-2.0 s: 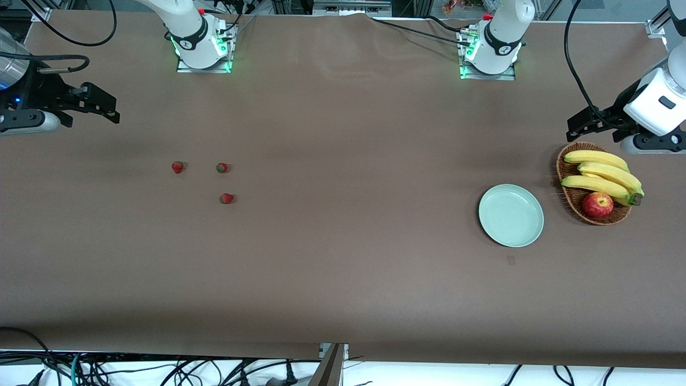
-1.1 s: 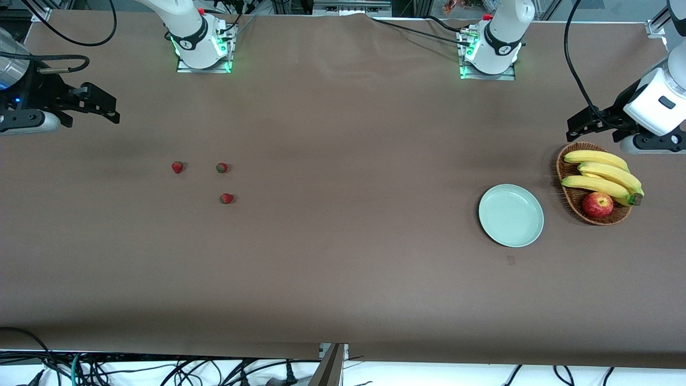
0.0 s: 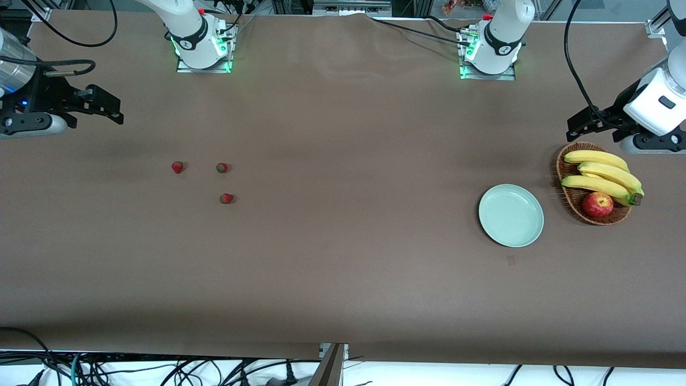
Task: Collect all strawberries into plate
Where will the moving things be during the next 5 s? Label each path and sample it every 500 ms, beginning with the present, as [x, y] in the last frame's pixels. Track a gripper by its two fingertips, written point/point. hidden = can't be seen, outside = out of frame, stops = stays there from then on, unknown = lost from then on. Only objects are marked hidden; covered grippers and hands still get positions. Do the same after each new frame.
robot's right gripper: [78, 124]/[120, 121] [112, 146]/[151, 143] [160, 167]/[193, 166] [186, 175]/[215, 175] [201, 175]/[228, 176] [204, 172]/[230, 173] [213, 170]/[231, 171] [218, 171]/[227, 172] [246, 178]/[255, 179] [318, 188]/[326, 191] [384, 191]/[392, 194]

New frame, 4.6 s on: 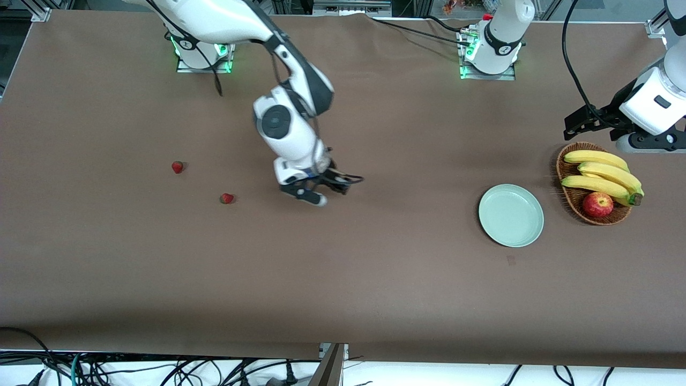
robot's left gripper: [566, 136]/[609, 136] [566, 135]/[609, 136] [566, 135]/[609, 135] [566, 134]/[608, 134] [562, 136]/[603, 136] [492, 171]/[526, 175] [400, 191]/[430, 194] [376, 194]/[404, 198] [383, 197]/[394, 198] [409, 201]/[421, 203] [485, 205]/[497, 209]
robot's right gripper: [337, 189]/[345, 193] [392, 189]/[400, 192] [387, 194]/[395, 196] [381, 195]/[390, 198] [359, 196]/[379, 204] [285, 207]/[309, 212] [211, 206]/[235, 208] [213, 195]/[235, 198] [215, 198]/[233, 200] [222, 201]/[232, 202] [248, 205]/[258, 207]

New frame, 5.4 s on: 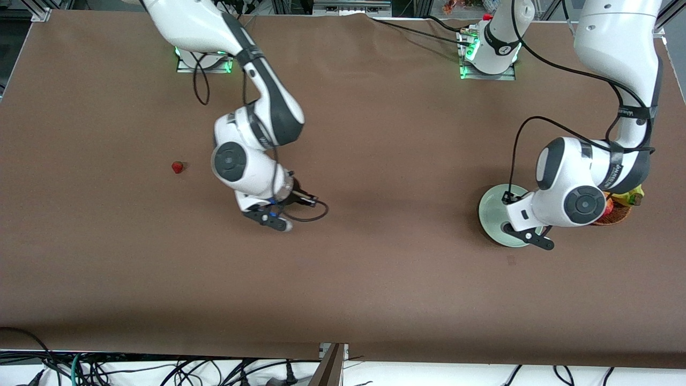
robot's left gripper: [510, 204]/[521, 208] [515, 207]/[526, 212] [511, 206]/[531, 217] [492, 201]/[520, 216] [469, 198]/[497, 209] [459, 196]/[488, 207] [402, 192]/[431, 196] [367, 196]/[394, 194] [373, 200]/[389, 199] [383, 200]/[393, 199] [443, 199]/[454, 199]
robot's right gripper: [300, 200]/[310, 204] [359, 203]/[368, 207] [369, 202]/[379, 207] [357, 202]/[376, 211] [289, 206]/[313, 213] [183, 210]/[207, 210] [163, 172]/[185, 172] [159, 163]/[178, 164] [167, 167]/[185, 168] [174, 169]/[182, 169] [192, 194]/[201, 193]

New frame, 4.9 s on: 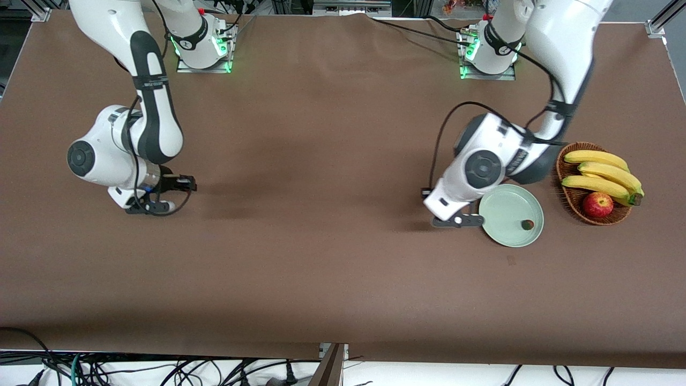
robot's left gripper: [434, 198]/[445, 198] [485, 205]/[496, 209] [490, 210]/[503, 217] [487, 208]/[511, 223] [438, 199]/[466, 209] [367, 197]/[395, 200] [340, 194]/[367, 191] [342, 205]/[366, 202] [350, 205]/[359, 204] [368, 205]/[378, 204] [440, 199]/[451, 201]
robot's right gripper: [185, 189]/[194, 188] [265, 205]/[274, 207] [339, 206]/[347, 209] [334, 204]/[353, 213] [294, 207]/[321, 218] [239, 193]/[271, 203] [153, 171]/[190, 174] [108, 136]/[146, 138] [113, 136]/[152, 136] [107, 139]/[147, 139] [103, 143]/[144, 143]

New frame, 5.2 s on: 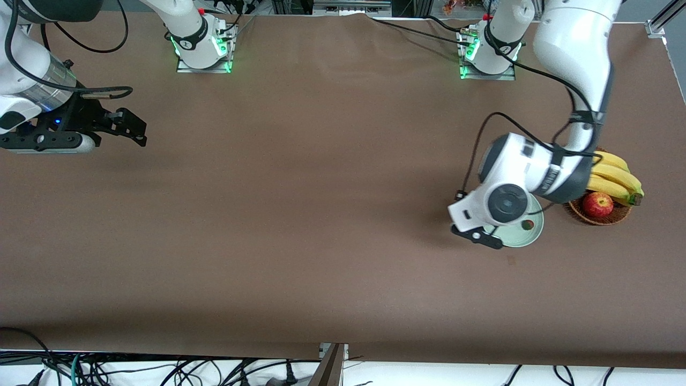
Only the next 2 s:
robot's left gripper: [472, 201]/[482, 205] [508, 206]/[518, 211] [508, 205]/[536, 219] [546, 182]/[585, 195] [566, 154]/[612, 160]
robot's right gripper: [101, 143]/[142, 143] [87, 149]/[128, 149] [76, 153]/[116, 156] stops

